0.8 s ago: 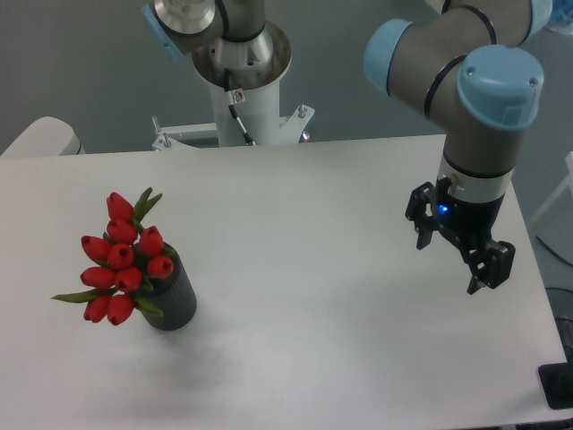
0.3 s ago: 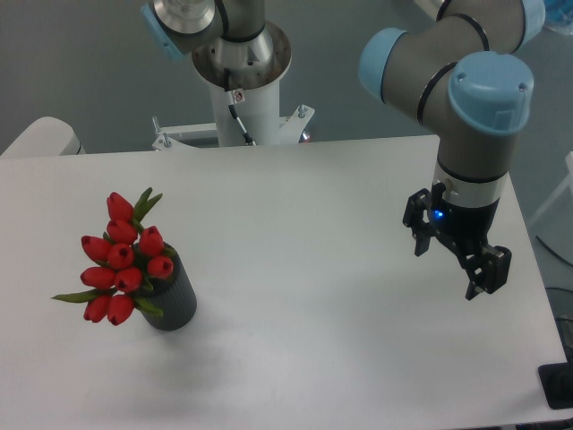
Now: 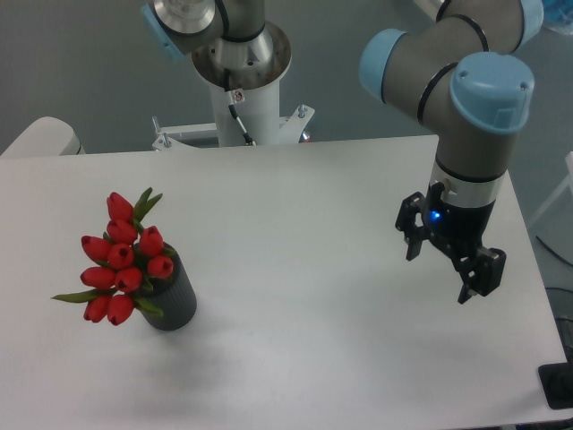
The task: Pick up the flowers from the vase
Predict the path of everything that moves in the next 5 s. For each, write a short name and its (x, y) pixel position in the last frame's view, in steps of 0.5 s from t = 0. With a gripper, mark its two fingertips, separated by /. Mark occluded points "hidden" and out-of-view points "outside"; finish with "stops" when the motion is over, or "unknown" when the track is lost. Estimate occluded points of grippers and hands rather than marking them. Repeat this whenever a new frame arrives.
gripper: (462, 296)/(415, 257) (421, 299)/(372, 263) (340, 284)/(293, 250) (273, 254)/(230, 216) (232, 251)/(193, 211) (211, 258)/(176, 218) (200, 269)/(164, 227) (180, 275)/(146, 231) (166, 280)/(135, 236) (146, 279)/(118, 234) (143, 283)/(121, 248)

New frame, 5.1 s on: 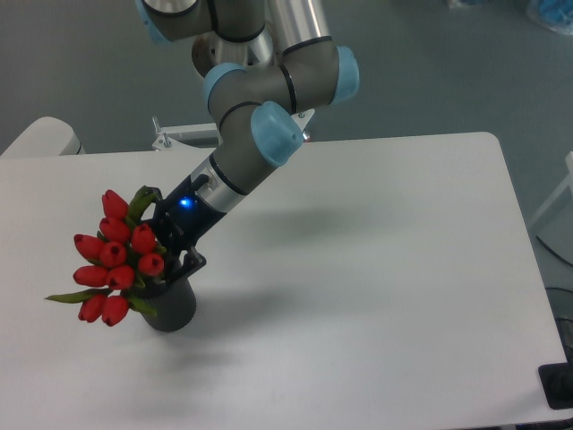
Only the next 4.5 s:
red tulip bouquet: (116, 260) (119, 258) (122, 256) (119, 248) (108, 232) (99, 217) (104, 206) (142, 194) (258, 218) (349, 244)
gripper: (143, 283)/(122, 250) (140, 281)/(128, 261) (147, 280)/(135, 262) (147, 268)/(134, 251) (134, 251)/(120, 233) (125, 243)/(109, 224) (130, 239)/(112, 219) (160, 233)/(140, 214) (269, 253)/(246, 238) (349, 277)/(327, 263)

